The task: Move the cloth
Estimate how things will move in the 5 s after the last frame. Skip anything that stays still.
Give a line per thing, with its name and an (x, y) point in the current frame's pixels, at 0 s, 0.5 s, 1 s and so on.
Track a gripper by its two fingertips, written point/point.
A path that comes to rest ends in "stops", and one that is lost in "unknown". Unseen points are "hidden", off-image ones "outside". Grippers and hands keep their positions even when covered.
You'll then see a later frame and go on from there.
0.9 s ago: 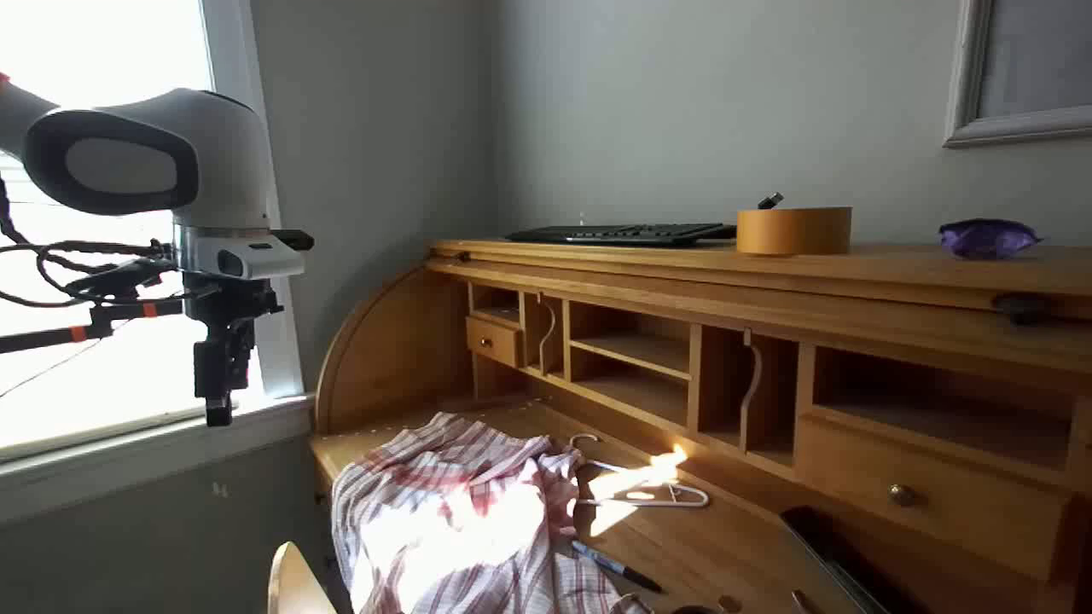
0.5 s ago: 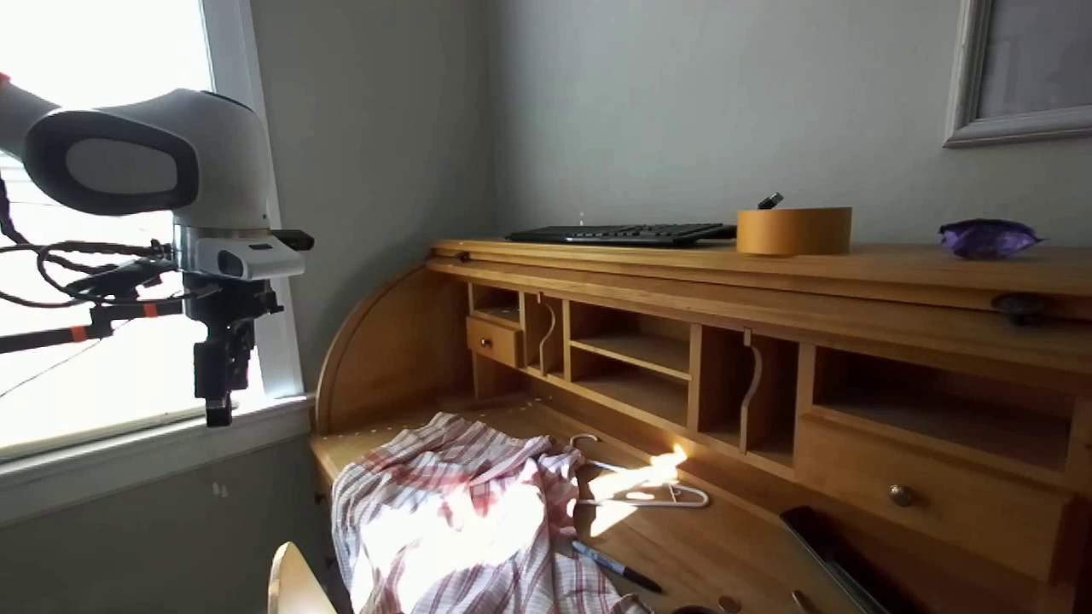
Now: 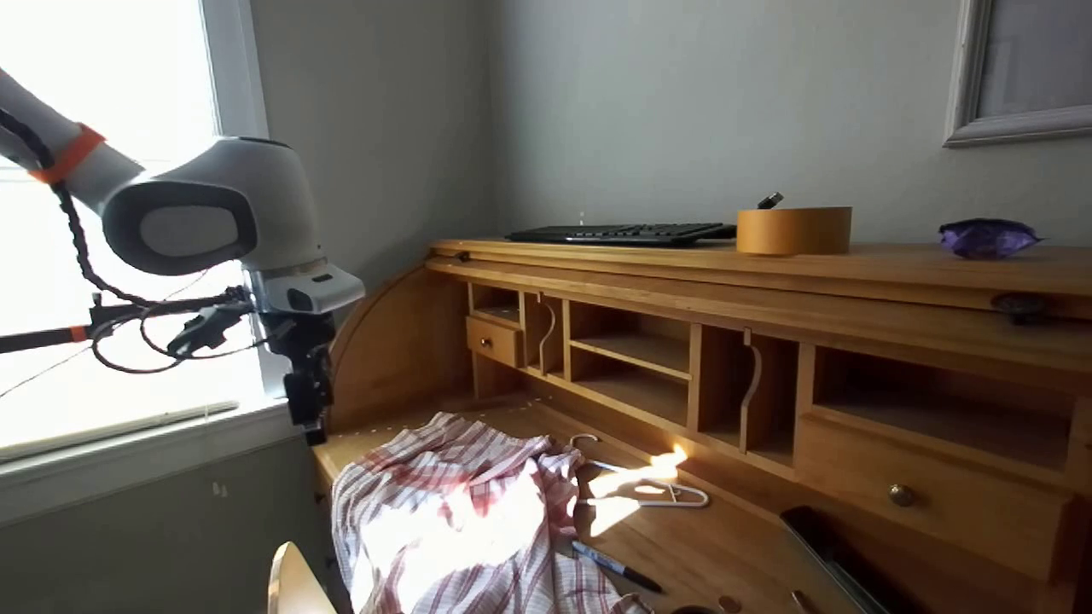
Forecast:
plaid cloth: (466, 529) (466, 529) (466, 529) (466, 529) (463, 526) (458, 521) (456, 520) (456, 518) (466, 510) (480, 508) (489, 499)
marker pen: (616, 566) (616, 566) (616, 566) (616, 566) (609, 559) (587, 547) (585, 544) (586, 542) (593, 542) (598, 542) (605, 539)
gripper: (320, 442)/(327, 408) (414, 489)/(408, 454) (484, 540)/(470, 504) (491, 544)/(477, 508) (493, 512)/(485, 495) (468, 483)/(466, 481) (476, 461)/(473, 460) (474, 438)/(470, 438) (486, 389)/(482, 389) (506, 373)/(503, 374) (517, 351)/(514, 353)

